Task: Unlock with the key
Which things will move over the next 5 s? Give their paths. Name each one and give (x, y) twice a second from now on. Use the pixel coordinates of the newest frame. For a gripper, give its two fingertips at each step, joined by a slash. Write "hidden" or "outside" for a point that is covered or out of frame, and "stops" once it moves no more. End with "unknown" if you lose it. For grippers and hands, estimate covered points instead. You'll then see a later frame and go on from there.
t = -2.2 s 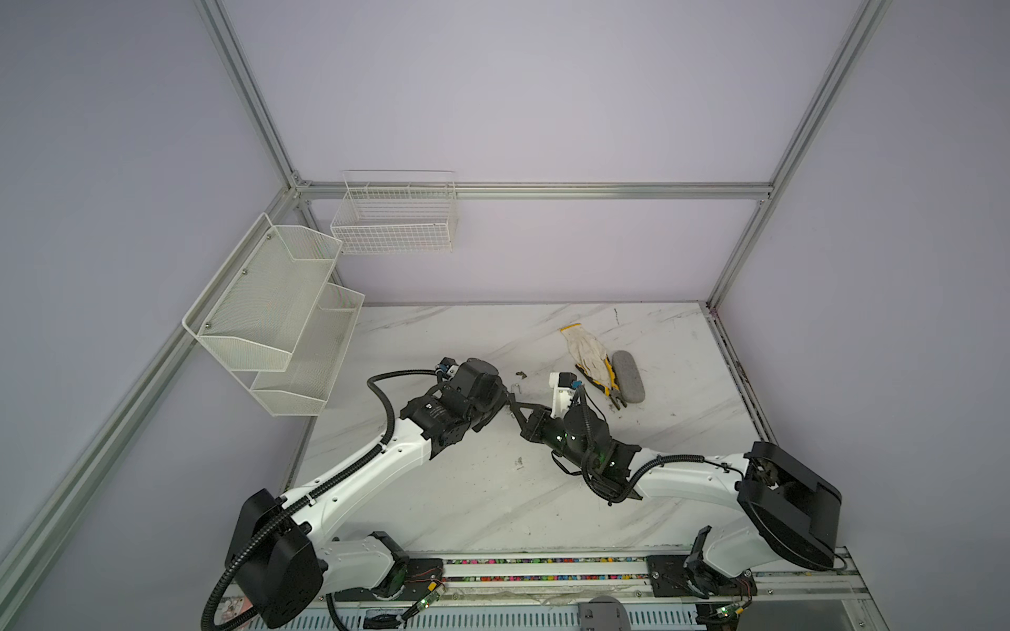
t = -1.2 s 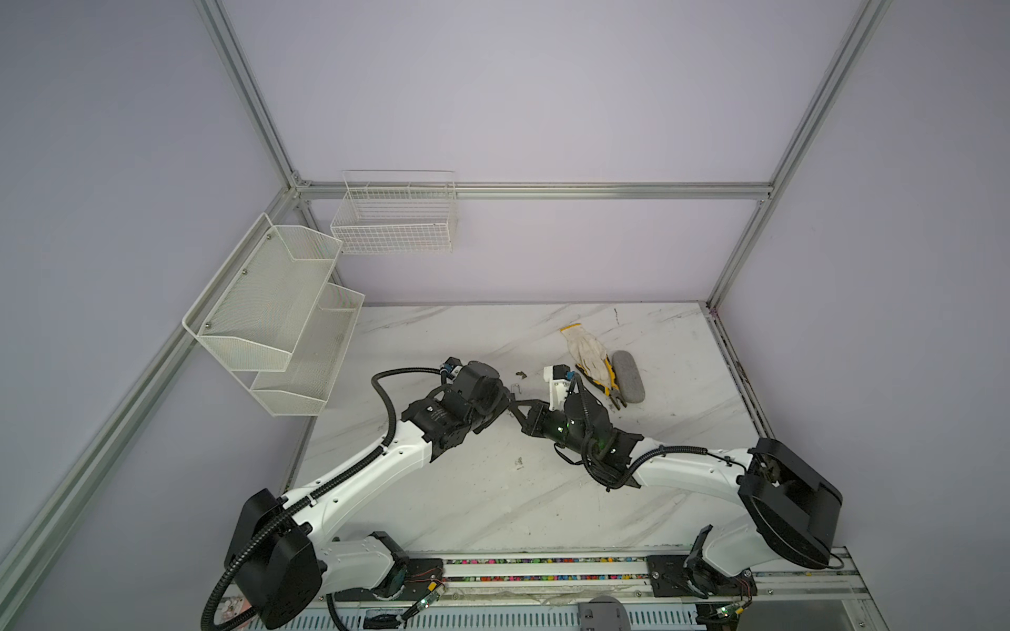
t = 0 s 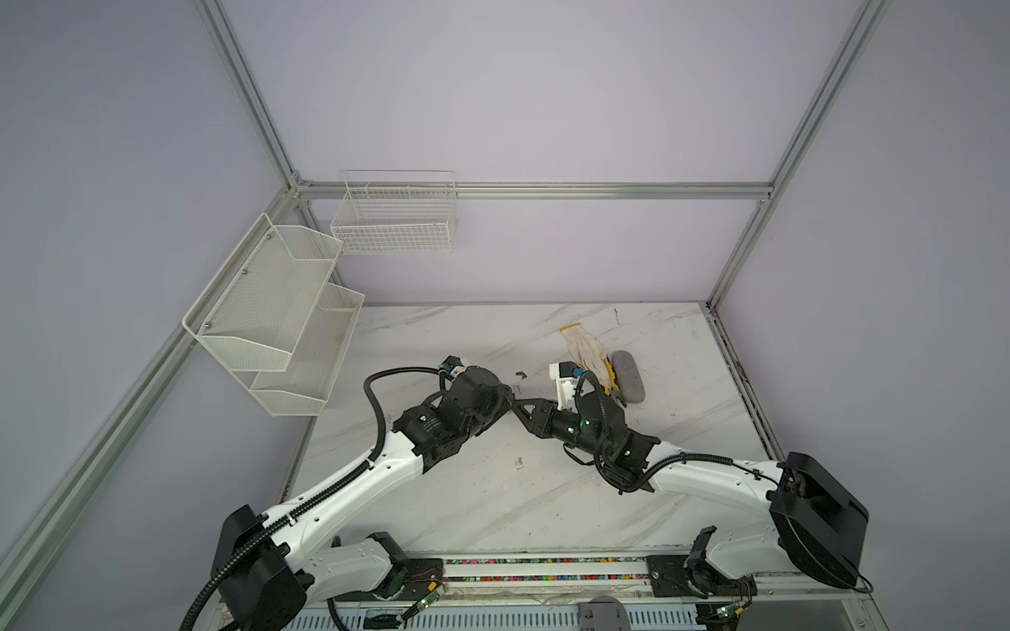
black padlock with silver shackle: hidden hidden hidden hidden hidden hidden hidden hidden (502, 373) (507, 359) (512, 351)
robot's left gripper: (500, 398)/(509, 390) (499, 398)/(508, 389) (498, 398)/(507, 390) (499, 398)/(508, 390) (498, 396)/(508, 388) (501, 393)/(511, 385) (503, 392)/(512, 385) (503, 391)/(512, 383) (503, 380)/(511, 372) (509, 368)/(515, 361) (521, 357)/(523, 355)
robot's right gripper: (511, 402)/(518, 403) (512, 404)/(515, 405) (509, 405)/(512, 406) (509, 406)/(509, 406) (507, 403)/(508, 403) (507, 401)/(512, 402) (510, 398)/(515, 399) (508, 396)/(510, 397) (507, 385)/(508, 386) (511, 373)/(512, 374) (516, 367)/(515, 367)

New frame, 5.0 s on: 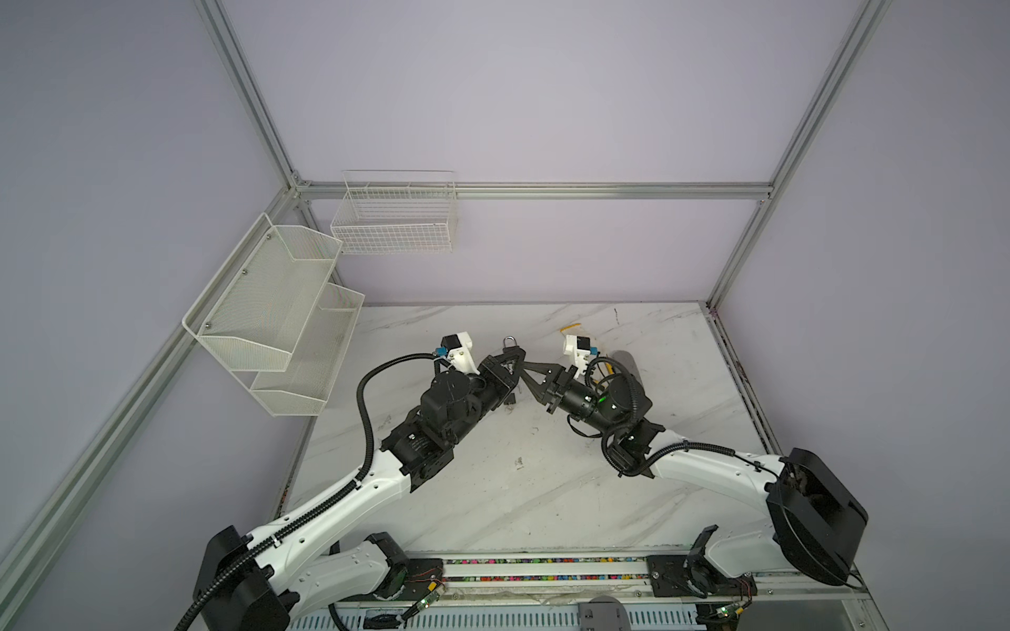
black padlock with silver shackle: (511, 350) (518, 358) (514, 362) (513, 372) hidden hidden hidden (499, 366) (484, 380) (505, 393) (508, 393)
robot's left gripper: (521, 358)/(523, 355) (494, 381)/(516, 363) (495, 376)/(525, 362) (501, 376)/(518, 369) (504, 375)/(516, 370) (502, 370)/(513, 364) (511, 367)/(520, 360) (506, 366)/(515, 361) (484, 382)/(497, 382) (506, 390)/(518, 397) (505, 385)/(517, 393)
robot's right gripper: (515, 367)/(515, 367) (522, 374)/(523, 374) (513, 379)/(514, 379) (512, 385)/(513, 385) (511, 388)/(512, 388) (508, 383)/(509, 383) (516, 380)/(517, 380) (516, 378)/(519, 378) (522, 354)/(540, 350) (507, 370)/(529, 360) (502, 372)/(526, 361)

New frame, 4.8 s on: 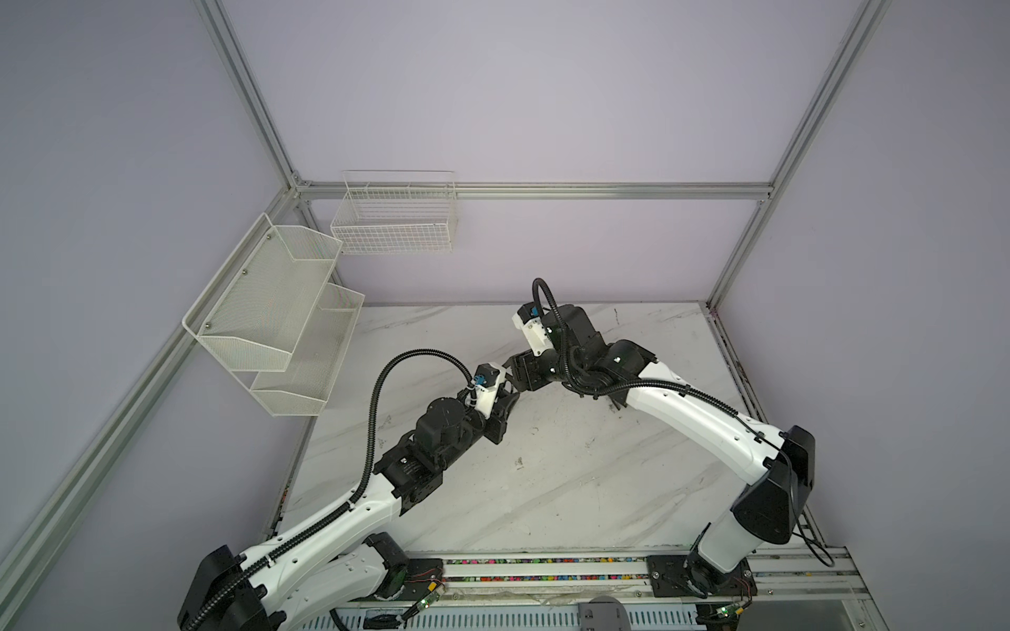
black padlock with silver shackle: (508, 393) (508, 394) (510, 394) (510, 394) (510, 393) (511, 392) (505, 402) hidden (514, 450) stops
robot's left gripper: (506, 385)/(517, 393) (504, 385)/(516, 392) (505, 382)/(517, 390) (506, 380)/(518, 388) (506, 380)/(518, 388) (505, 378)/(517, 386) (495, 388)/(508, 394) (499, 435)/(511, 436) (507, 444)/(519, 444) (508, 448)/(520, 448) (484, 420)/(523, 414)
robot's right gripper: (500, 372)/(523, 361) (506, 372)/(530, 360) (514, 375)/(537, 362) (510, 379)/(524, 368) (504, 384)/(513, 375) (511, 381)/(513, 380) (516, 370)/(533, 363) (556, 385)/(579, 387) (579, 376)/(602, 381) (582, 375)/(604, 381) (606, 356)/(638, 366)

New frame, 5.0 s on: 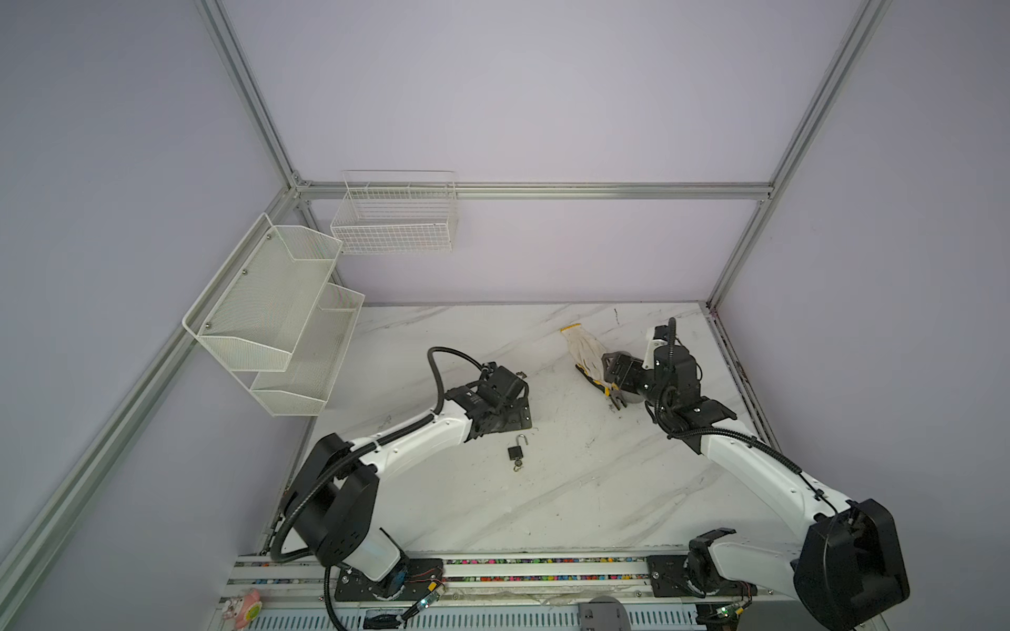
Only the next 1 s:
robot's left gripper: (484, 420)/(523, 414) (356, 398)/(396, 380) (379, 396)/(418, 390)
robot's right gripper: (606, 356)/(638, 366) (660, 369)/(697, 385) (646, 365)/(683, 371)

